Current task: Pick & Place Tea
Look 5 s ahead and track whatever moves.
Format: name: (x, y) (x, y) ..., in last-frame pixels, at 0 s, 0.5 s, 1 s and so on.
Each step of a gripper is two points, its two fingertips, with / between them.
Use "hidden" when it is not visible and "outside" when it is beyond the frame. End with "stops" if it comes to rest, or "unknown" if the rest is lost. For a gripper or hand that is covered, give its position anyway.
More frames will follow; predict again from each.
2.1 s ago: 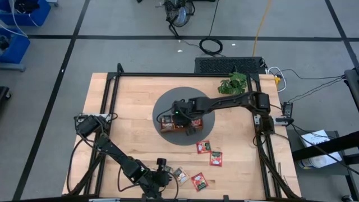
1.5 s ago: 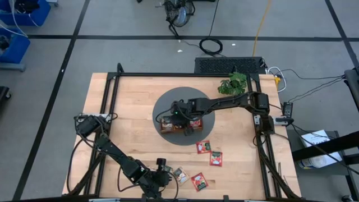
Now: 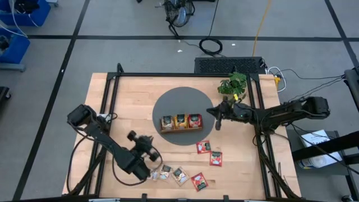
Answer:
beige tea packet: (165, 172) (165, 172) (165, 172) (165, 172) (165, 172) (165, 172) (165, 172) (165, 172) (167, 171) (170, 167) (171, 163)
robot's left gripper: (152, 136)/(153, 137) (153, 132)/(155, 133) (160, 126)/(161, 127) (160, 124)/(161, 125) (160, 125)/(160, 126) (156, 150)/(157, 152) (164, 176)/(164, 178) (163, 182)/(163, 184) (164, 177)/(164, 178) (166, 167)/(167, 168) (167, 162)/(168, 164)
robot's right gripper: (205, 109)/(205, 109) (206, 116)/(206, 115) (204, 120)/(204, 119) (203, 124)/(203, 124) (204, 124)/(204, 124) (204, 144)/(204, 143) (199, 161)/(199, 161) (191, 164)/(191, 164) (182, 161)/(181, 161) (180, 155)/(180, 154) (179, 154)/(178, 151)

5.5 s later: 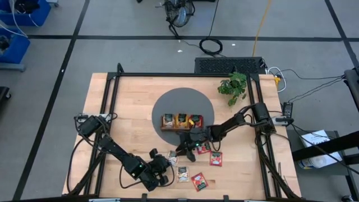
beige tea packet: (173, 158) (175, 157) (177, 156) (178, 156) (178, 156) (178, 138) (177, 118) (173, 119) stops
robot's left gripper: (168, 162)/(168, 163) (169, 160)/(169, 161) (171, 160)/(171, 161) (174, 160)/(174, 161) (175, 165)/(175, 167) (166, 173)/(167, 174) (167, 167)/(167, 168) (166, 163)/(166, 164) (169, 153)/(169, 154) (170, 142)/(171, 144) (172, 137)/(172, 138)
robot's right gripper: (181, 156)/(180, 153) (183, 153)/(183, 150) (182, 156)/(182, 152) (183, 156)/(183, 153) (183, 155)/(183, 155) (179, 136)/(179, 136) (177, 119)/(177, 119) (177, 118)/(177, 118) (176, 122)/(176, 119) (182, 118)/(182, 117) (205, 118)/(205, 118)

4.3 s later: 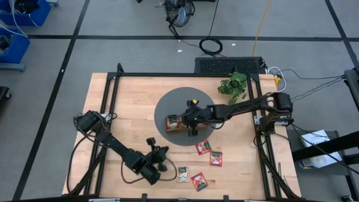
red tea packet: (203, 147) (203, 147) (203, 147) (203, 147) (203, 147) (203, 147) (203, 147) (198, 153) stops
robot's left gripper: (169, 146)/(169, 148) (171, 140)/(172, 141) (173, 131)/(174, 132) (186, 149)/(186, 151) (189, 171)/(189, 172) (189, 166)/(189, 168) (190, 164)/(190, 165) (188, 164)/(188, 165) (191, 159)/(191, 161) (195, 159)/(195, 161) (195, 159)/(195, 160)
robot's right gripper: (181, 120)/(181, 116) (197, 117)/(197, 117) (210, 125)/(210, 125) (212, 140)/(212, 140) (215, 163)/(215, 163) (205, 173)/(205, 173) (200, 147)/(200, 147) (193, 156)/(193, 156) (197, 158)/(197, 158) (205, 153)/(205, 153) (205, 158)/(206, 155)

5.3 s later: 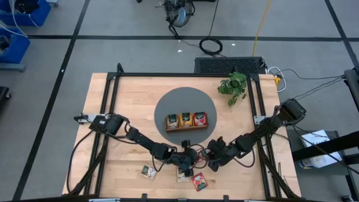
robot's left gripper: (196, 157)/(196, 159) (198, 157)/(198, 158) (199, 159)/(198, 160) (194, 165)/(194, 167) (192, 162)/(192, 164) (193, 160)/(193, 161) (196, 156)/(196, 158) (196, 159)/(196, 160) (187, 159)/(187, 160) (198, 165)/(198, 173) (197, 150)/(199, 161)

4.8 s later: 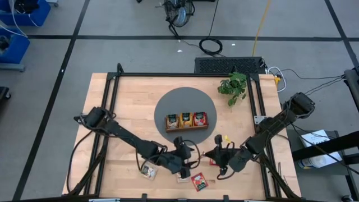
red tea packet: (204, 155) (201, 153) (200, 155) (200, 158) (199, 156) (202, 153) (206, 151) (204, 141) (201, 129) (198, 120) (198, 120)
robot's left gripper: (195, 151)/(198, 162) (200, 150)/(201, 159) (198, 154)/(198, 154) (195, 157)/(195, 158) (195, 156)/(195, 157) (195, 155)/(195, 156) (189, 153)/(190, 162) (180, 168)/(181, 169) (177, 171)/(177, 172) stops
robot's right gripper: (204, 154)/(204, 154) (202, 155)/(202, 154) (202, 158)/(202, 157) (203, 160)/(202, 152) (201, 158)/(201, 151) (199, 154)/(199, 154) (202, 153)/(202, 153) (203, 139)/(203, 139) (202, 119)/(202, 119) (198, 115)/(198, 115) (196, 117)/(196, 117)

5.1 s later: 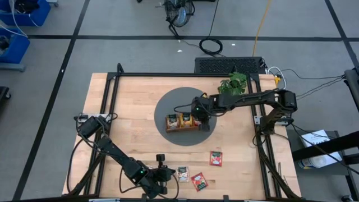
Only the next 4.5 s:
beige tea packet: (183, 175) (183, 175) (183, 175) (183, 175) (183, 175) (183, 175) (183, 172) (184, 169) (184, 165) (186, 164)
robot's left gripper: (176, 171)/(176, 172) (176, 171)/(176, 172) (176, 172)/(176, 173) (176, 172)/(176, 173) (176, 172)/(177, 173) (173, 188)/(173, 189) (180, 182)/(180, 183) (179, 170)/(179, 171) (179, 165)/(179, 166) (180, 165)/(180, 166)
robot's right gripper: (197, 118)/(197, 118) (199, 119)/(199, 118) (199, 117)/(200, 113) (202, 119)/(202, 115) (203, 119)/(203, 117) (198, 151)/(197, 149) (202, 167)/(202, 166) (195, 163)/(194, 162) stops

